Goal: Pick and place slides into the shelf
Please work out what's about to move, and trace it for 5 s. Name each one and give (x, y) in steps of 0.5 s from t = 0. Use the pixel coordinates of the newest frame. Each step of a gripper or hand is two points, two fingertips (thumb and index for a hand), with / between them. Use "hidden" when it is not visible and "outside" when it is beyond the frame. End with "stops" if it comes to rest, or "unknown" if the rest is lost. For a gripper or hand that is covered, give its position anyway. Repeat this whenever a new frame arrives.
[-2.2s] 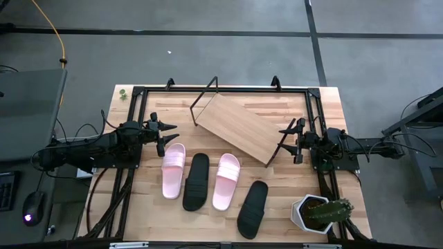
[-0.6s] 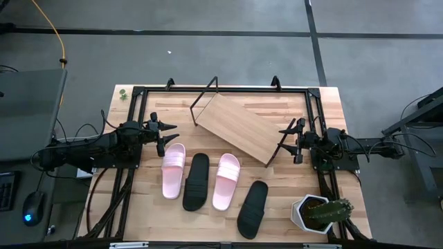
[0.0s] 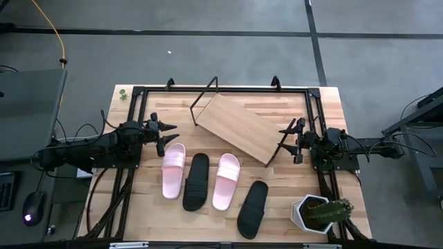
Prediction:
robot's left gripper: (177, 128)/(179, 135) (177, 127)/(179, 134) (175, 121)/(178, 128) (177, 124)/(178, 130) (171, 120)/(171, 127) (173, 134)/(170, 142) (174, 151)/(169, 160) (184, 160)/(182, 170) (183, 170)/(182, 178) (177, 171)/(176, 179) (174, 170)/(173, 178)
robot's right gripper: (277, 143)/(278, 132) (277, 143)/(278, 132) (278, 142)/(279, 131) (285, 135)/(286, 124) (294, 126)/(295, 114) (285, 126)/(286, 114) (278, 126)/(279, 114) (278, 125)/(280, 113) (276, 131)/(276, 119) (272, 131)/(273, 119) (272, 130)/(272, 118)

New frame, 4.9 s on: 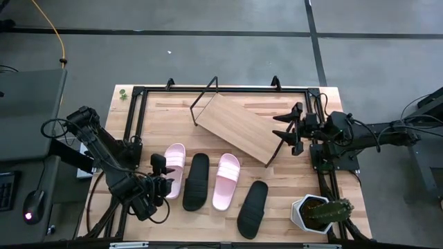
robot's left gripper: (174, 170)/(174, 178) (173, 171)/(171, 178) (174, 168)/(173, 176) (175, 164)/(174, 171) (174, 161)/(173, 167) (176, 157)/(176, 164) (178, 157)/(177, 164) (178, 158)/(177, 163) (177, 161)/(177, 162) (176, 157)/(176, 158) (184, 157)/(184, 157)

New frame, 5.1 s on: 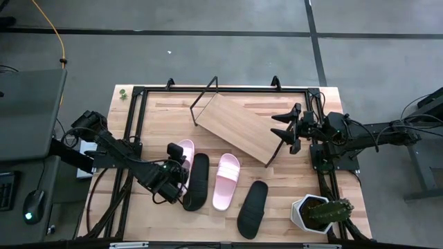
pink slide: (181, 167) (182, 164) (183, 162) (192, 159) (199, 156) (202, 154) (204, 153) (205, 151) (207, 152) (208, 149) (212, 145)
robot's left gripper: (185, 156)/(185, 157) (185, 155)/(185, 155) (188, 153)/(188, 153) (201, 149)/(201, 149) (203, 150)/(203, 150) (208, 152)/(208, 152) (208, 150)/(208, 150) (210, 151)/(210, 151) (211, 151)/(211, 151) (212, 148)/(212, 148) (216, 137)/(216, 137)
robot's right gripper: (270, 129)/(271, 117) (270, 129)/(271, 118) (269, 126)/(271, 116) (269, 127)/(270, 118) (268, 130)/(269, 121) (260, 128)/(262, 120) (249, 128)/(251, 121) (245, 129)/(245, 122) (240, 130)/(240, 123) (234, 132)/(235, 125) (235, 130)/(236, 122)

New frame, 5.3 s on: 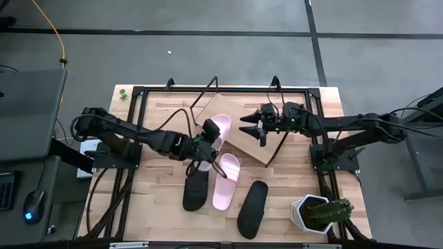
pink slide: (214, 142) (216, 133) (216, 123) (214, 116) (214, 114) stops
human hand: outside outside outside outside (186, 248)/(188, 242) (189, 248)/(190, 239) (190, 247)/(189, 236) (194, 241)/(189, 234) (193, 240)/(188, 234) (193, 242)/(186, 236) (192, 246)/(176, 243)
robot's left gripper: (219, 133)/(219, 133) (221, 120)/(221, 120) (220, 111)/(220, 111) (219, 105)/(219, 105) (221, 102)/(221, 102) (221, 105)/(221, 105) (219, 103)/(219, 103) (218, 104)/(217, 105) (217, 103)/(216, 106) stops
robot's right gripper: (239, 128)/(240, 120) (246, 131)/(246, 122) (246, 131)/(246, 122) (246, 127)/(246, 118) (248, 122)/(248, 114) stops

